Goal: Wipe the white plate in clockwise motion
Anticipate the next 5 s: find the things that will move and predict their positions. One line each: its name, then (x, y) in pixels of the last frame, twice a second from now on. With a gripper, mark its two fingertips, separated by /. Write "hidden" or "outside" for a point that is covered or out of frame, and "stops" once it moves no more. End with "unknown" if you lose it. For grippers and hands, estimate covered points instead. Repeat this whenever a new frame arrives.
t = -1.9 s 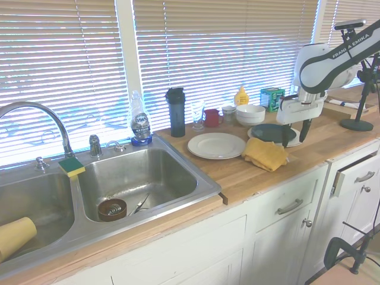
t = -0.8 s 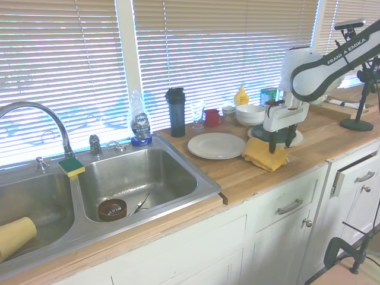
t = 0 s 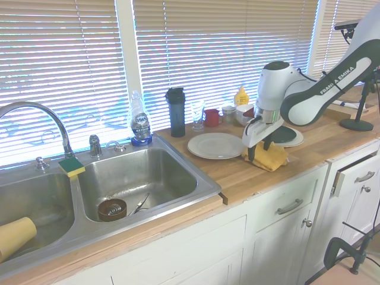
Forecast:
yellow cloth: (265, 154) (267, 154) (270, 154) (272, 152) (273, 152) (273, 152) (265, 147) (255, 141) (235, 131) (223, 136) (217, 140)
gripper: (264, 151)/(251, 160) (271, 151)/(259, 164) (276, 151)/(264, 163) (278, 150)/(265, 162) (277, 153)/(269, 161) (274, 157)/(272, 159) (272, 158)/(271, 159) (258, 140)/(257, 140) (242, 123)/(240, 124) (226, 129)/(225, 129) (225, 144)/(224, 145)

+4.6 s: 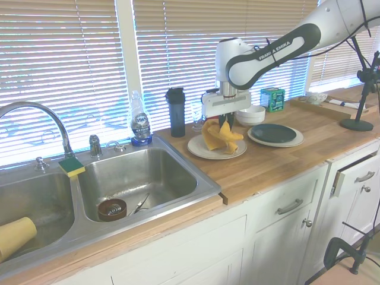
yellow cloth: (221, 137) (216, 140) (212, 144) (214, 137) (221, 135) (226, 142) (220, 146) (219, 145) (222, 141) (225, 137) (225, 138)
gripper: (226, 133)/(225, 133) (223, 146)/(222, 147) (212, 148)/(211, 148) (214, 141)/(213, 141) (223, 138)/(222, 138) (231, 143)/(230, 144) (221, 150)/(220, 150) (211, 147)/(210, 147) (214, 140)/(213, 140) (225, 136)/(224, 136) (231, 140)/(230, 140)

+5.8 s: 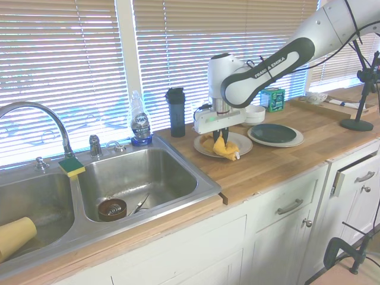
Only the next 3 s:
yellow cloth: (220, 148) (215, 143) (218, 153) (225, 166) (228, 173) stops
gripper: (221, 148)/(220, 149) (218, 136)/(216, 137) (218, 147)/(217, 147) (232, 164)/(230, 165) (233, 180)/(232, 180) stops

